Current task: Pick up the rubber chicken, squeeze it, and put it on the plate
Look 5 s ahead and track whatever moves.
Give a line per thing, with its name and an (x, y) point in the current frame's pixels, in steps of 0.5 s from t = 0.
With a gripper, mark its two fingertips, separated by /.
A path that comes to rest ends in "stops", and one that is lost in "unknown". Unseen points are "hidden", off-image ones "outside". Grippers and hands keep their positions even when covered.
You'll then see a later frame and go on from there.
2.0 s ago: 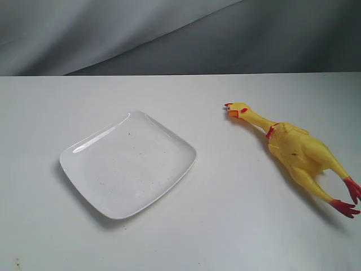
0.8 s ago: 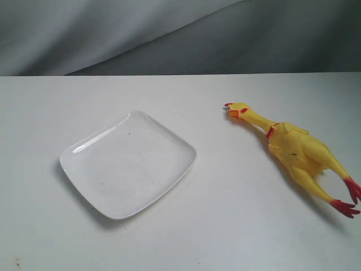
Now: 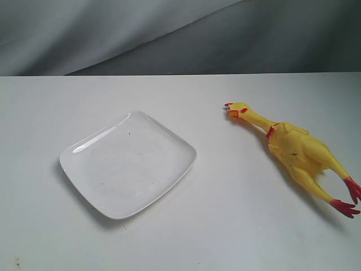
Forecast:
yellow rubber chicken: (297, 151) (297, 151) (297, 151) (297, 151) (299, 152) (298, 151) (283, 115) (240, 92) (175, 89) (150, 82) (145, 87)
robot's left gripper: outside outside outside outside outside outside outside outside outside outside (63, 125)/(88, 108)
robot's right gripper: outside outside outside (298, 135)/(333, 124) (287, 160)/(317, 148) (294, 158)/(309, 152) (291, 109)/(303, 105) (242, 100)/(250, 96) (171, 94)/(180, 89) (160, 87)/(168, 83) (156, 95)/(162, 91)

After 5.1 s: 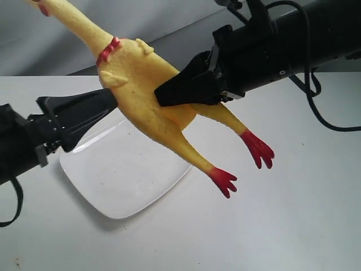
yellow rubber chicken: (144, 89) (136, 106) (129, 110) (123, 105) (122, 105) (122, 107) stops
robot's left gripper: (97, 115)/(120, 100) (106, 105)/(122, 89) (107, 101)/(120, 83) (114, 110)/(125, 94) (119, 105)/(123, 100) (116, 109)/(128, 96) (122, 111)/(127, 108) (120, 115)/(132, 108) (123, 114)/(128, 111) (119, 115)/(133, 109) (123, 115)/(128, 113)
robot's right gripper: (156, 95)/(162, 92) (148, 119)/(153, 116) (140, 116)/(146, 112) (132, 110)/(137, 107) (132, 111)/(137, 109) (133, 113)/(137, 111) stops

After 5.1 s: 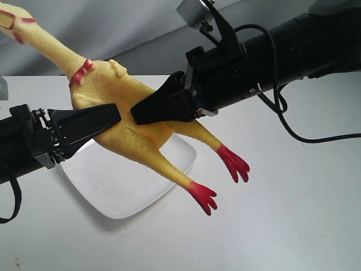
yellow rubber chicken: (121, 108) (133, 97) (145, 86) (151, 88) (133, 141) (120, 146) (115, 155) stops
robot's left gripper: (124, 115)/(128, 113) (121, 118)/(134, 113) (127, 136)/(137, 140) (111, 206)/(111, 206) (22, 219)/(22, 219) outside outside outside outside stops
robot's right gripper: (133, 114)/(137, 112) (133, 115)/(137, 113) (146, 99)/(150, 97) (162, 94)/(166, 92) (143, 145)/(146, 143) (132, 148)/(135, 146) (124, 151)/(143, 138) (171, 108)/(175, 102) (248, 64)/(248, 64) outside outside

